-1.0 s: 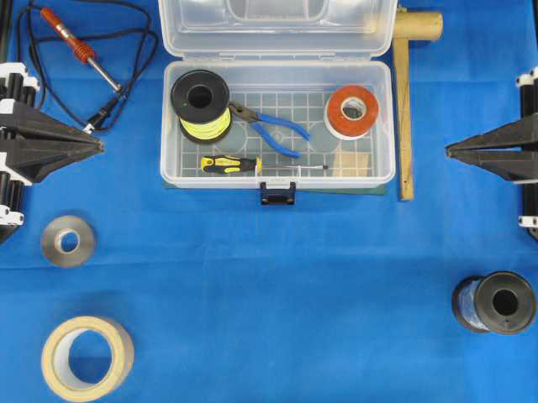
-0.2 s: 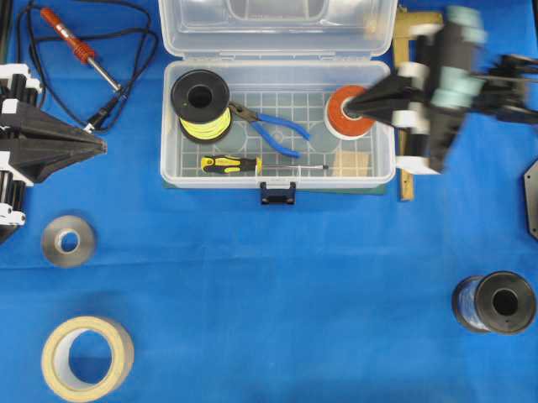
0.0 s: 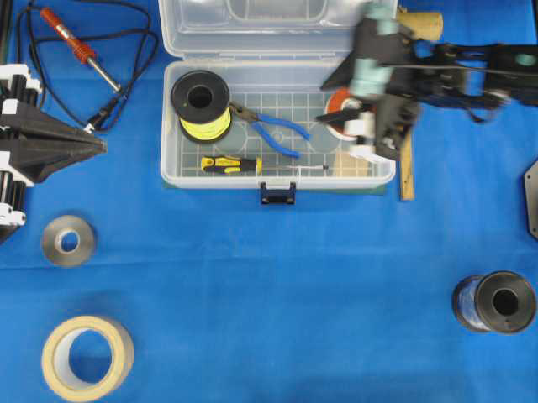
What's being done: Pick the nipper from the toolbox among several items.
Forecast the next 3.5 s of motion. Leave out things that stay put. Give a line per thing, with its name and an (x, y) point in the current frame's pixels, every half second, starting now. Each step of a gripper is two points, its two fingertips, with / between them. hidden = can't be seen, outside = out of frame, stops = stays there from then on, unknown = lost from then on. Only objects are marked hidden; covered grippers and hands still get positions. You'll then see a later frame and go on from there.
blue-handled nipper: (269, 128) (269, 128) (269, 128) (269, 144) (269, 180) (267, 260) (266, 269) (266, 269)
right gripper: (320, 88)/(316, 119) (263, 102)/(263, 122) (256, 109)/(256, 120) (277, 126)/(277, 135) (293, 163)/(293, 170) (283, 240)/(285, 248) (280, 249)/(282, 263) (287, 249)/(292, 274)

